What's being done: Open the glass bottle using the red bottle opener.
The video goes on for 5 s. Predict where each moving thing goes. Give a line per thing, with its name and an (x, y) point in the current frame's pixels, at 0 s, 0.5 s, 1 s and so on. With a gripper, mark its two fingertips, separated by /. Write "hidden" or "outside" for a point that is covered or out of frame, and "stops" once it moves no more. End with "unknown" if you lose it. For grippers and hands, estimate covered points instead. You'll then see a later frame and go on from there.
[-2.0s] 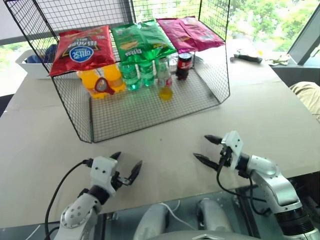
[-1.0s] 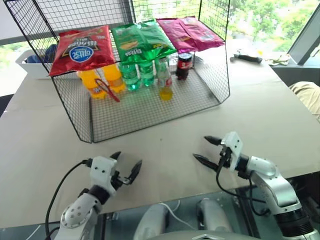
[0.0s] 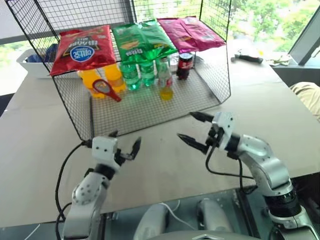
red bottle opener: (106, 89) (103, 89) (103, 89) (104, 88) (105, 85) (119, 95) (153, 115) (177, 128) (179, 130) (186, 130) (203, 99)
left gripper: (118, 131)/(141, 137) (90, 98)/(118, 104) (90, 84)/(116, 88) (103, 86)/(111, 84) (106, 86)/(110, 84) (122, 96)/(125, 95) (155, 118)/(158, 118) (179, 130)/(182, 132) (183, 134)/(186, 136) (174, 123)/(182, 135) (140, 96)/(158, 102)
right gripper: (190, 113)/(177, 134) (179, 85)/(165, 110) (180, 79)/(165, 105) (180, 82)/(163, 107) (179, 83)/(163, 108) (183, 94)/(170, 117) (185, 119)/(177, 139) (175, 142)/(174, 161) (179, 147)/(178, 151) (183, 143)/(182, 146) (202, 107)/(198, 109)

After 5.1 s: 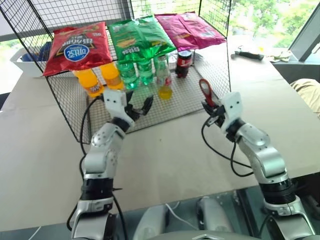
red bottle opener: (207, 92) (201, 91) (202, 91) (202, 91) (202, 91) (203, 90) (206, 85) (209, 80) (211, 75) (210, 76) (208, 76)
glass bottle with yellow drink: (165, 79) (165, 79) (165, 79) (166, 79) (166, 79) (168, 82) (165, 95) (162, 110) (159, 125) stops
metal bottle cap: (162, 58) (162, 58) (162, 58) (162, 58) (163, 58) (164, 59) (161, 74) (158, 90) (155, 106) stops
left gripper: (133, 91)/(153, 95) (149, 84)/(169, 88) (156, 78)/(175, 81) (160, 71)/(178, 74) (161, 71)/(175, 73) (162, 75)/(178, 78) (159, 86)/(178, 92) (157, 97)/(178, 107) (154, 109)/(178, 122) (154, 104)/(177, 119) (155, 109)/(173, 117)
right gripper: (206, 100)/(202, 102) (200, 98)/(195, 101) (201, 98)/(197, 100) (202, 98)/(198, 100) (202, 98)/(198, 100) (202, 97)/(198, 99) (205, 93)/(201, 94) (208, 88)/(203, 89) (210, 83)/(206, 85) (210, 83)/(205, 86) (207, 84)/(203, 86)

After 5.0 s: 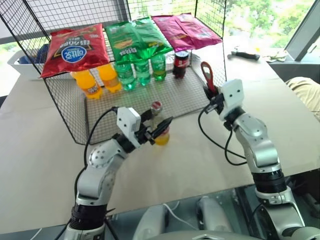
red bottle opener: (208, 76) (194, 83) (185, 89) (185, 89) (185, 91) (181, 94) (164, 103) (161, 103) (161, 104) (161, 102) (162, 100)
left gripper: (155, 109)/(173, 117) (155, 109)/(173, 117) (154, 106)/(175, 119) (154, 104)/(177, 119) (153, 101)/(175, 117) (154, 106)/(171, 113) stops
right gripper: (207, 84)/(203, 86) (196, 89)/(190, 91) (189, 93)/(182, 96) (190, 94)/(183, 97) (190, 94)/(183, 98) (185, 96)/(180, 99) (168, 99)/(167, 103) (165, 96)/(164, 100) (165, 95)/(163, 100) (165, 90)/(164, 94) (166, 83)/(166, 88)

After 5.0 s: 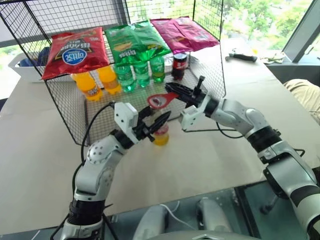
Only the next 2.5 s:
red bottle opener: (162, 100) (159, 95) (163, 79) (171, 88) (177, 97) (191, 125)
metal bottle cap: (156, 103) (155, 101) (145, 145) stops
left gripper: (154, 106)/(171, 111) (154, 106)/(171, 112) (154, 106)/(171, 112) (154, 101)/(174, 116) (150, 112)/(171, 126) (141, 126)/(157, 143)
right gripper: (166, 83)/(166, 88) (166, 75)/(165, 79) (170, 63)/(169, 68) (177, 79)/(175, 84) (181, 94)/(180, 98) (200, 113)/(190, 130)

